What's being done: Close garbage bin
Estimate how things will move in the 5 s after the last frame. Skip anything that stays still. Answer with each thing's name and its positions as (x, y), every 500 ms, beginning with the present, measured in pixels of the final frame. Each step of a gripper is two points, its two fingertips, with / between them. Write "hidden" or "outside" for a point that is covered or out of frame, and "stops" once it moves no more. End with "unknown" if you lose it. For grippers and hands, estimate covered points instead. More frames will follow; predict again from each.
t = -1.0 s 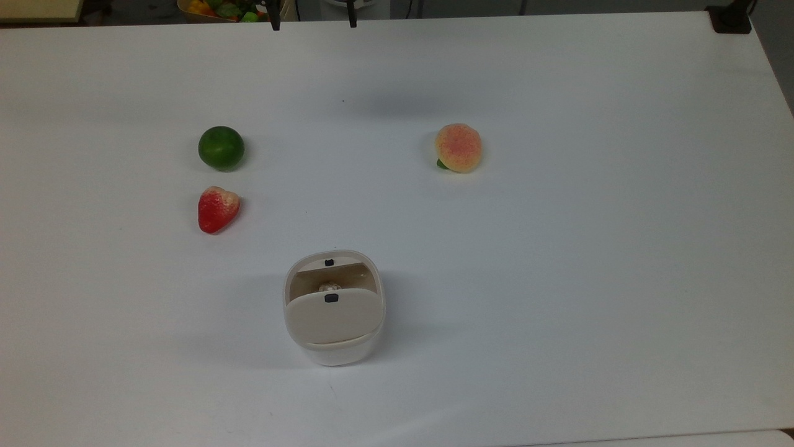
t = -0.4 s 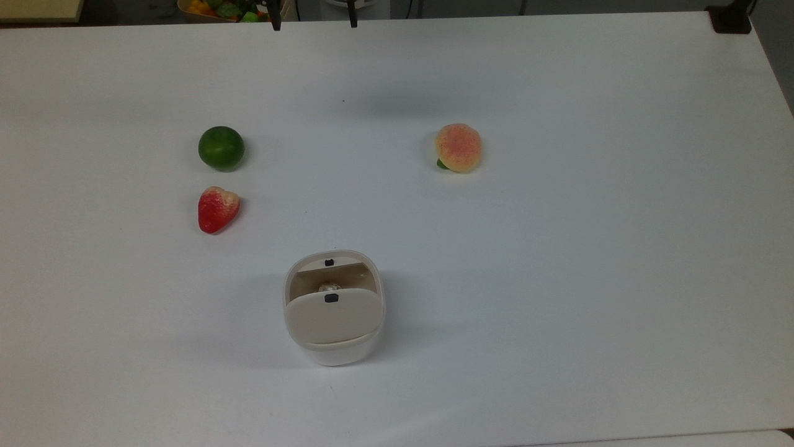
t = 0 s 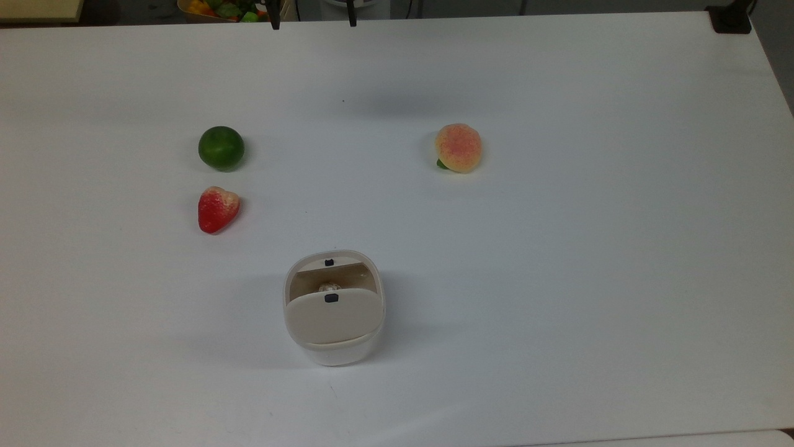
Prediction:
gripper: (279, 28)/(348, 24) (287, 32)/(340, 29) (304, 41)/(326, 40) (323, 43)/(326, 43) (327, 75)/(327, 75) (306, 129)/(307, 129) (284, 201)/(284, 201) (278, 248)/(279, 248) (298, 278)/(299, 278) (313, 303)/(314, 303) (315, 309)/(315, 309)

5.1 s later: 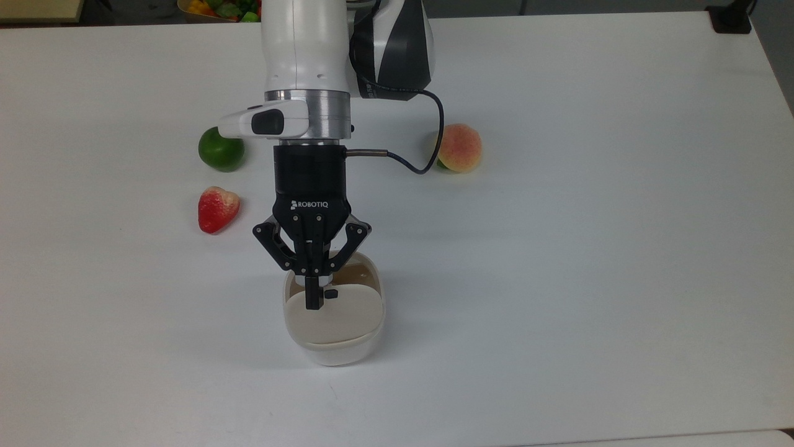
white bin lid with black button: (334, 314) (333, 308) (332, 302) (331, 300) (332, 298) stops
gripper: (315, 309)/(315, 309) (317, 309)/(317, 309) (323, 298)/(323, 298) (332, 289)/(332, 289) (333, 284)/(334, 284) (334, 283)/(334, 283) (334, 282)/(335, 282) (330, 279)/(331, 279) (323, 229)/(328, 229) (299, 140)/(352, 142) (290, 49)/(359, 52)

